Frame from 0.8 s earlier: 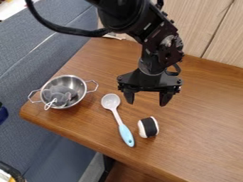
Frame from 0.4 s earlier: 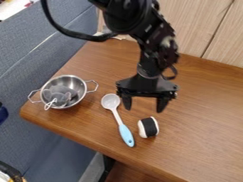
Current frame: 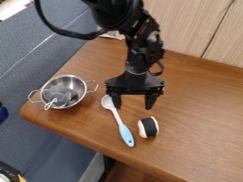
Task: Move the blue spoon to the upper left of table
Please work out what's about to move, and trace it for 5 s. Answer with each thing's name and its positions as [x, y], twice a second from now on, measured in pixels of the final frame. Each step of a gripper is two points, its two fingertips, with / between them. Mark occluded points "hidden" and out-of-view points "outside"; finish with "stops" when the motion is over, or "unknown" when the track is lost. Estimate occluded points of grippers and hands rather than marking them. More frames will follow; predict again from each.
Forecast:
white spoon with blue handle: [118, 120] [118, 120] [117, 120] [119, 120] [116, 119] [120, 108] [138, 83] [146, 63] [144, 54] [144, 61] [143, 62]
black and white sushi roll: [148, 127] [148, 127] [149, 127] [149, 127] [151, 134] [152, 140] stops
black robot gripper: [118, 109]/[148, 109] [111, 121]/[138, 121] [104, 133]/[129, 133] [116, 132]/[130, 131] [115, 130]/[126, 130] [120, 119]/[131, 118] [138, 95]/[149, 93] [147, 74]/[157, 72] [147, 65]/[155, 62] [146, 70]/[155, 67] [143, 74]/[157, 69]

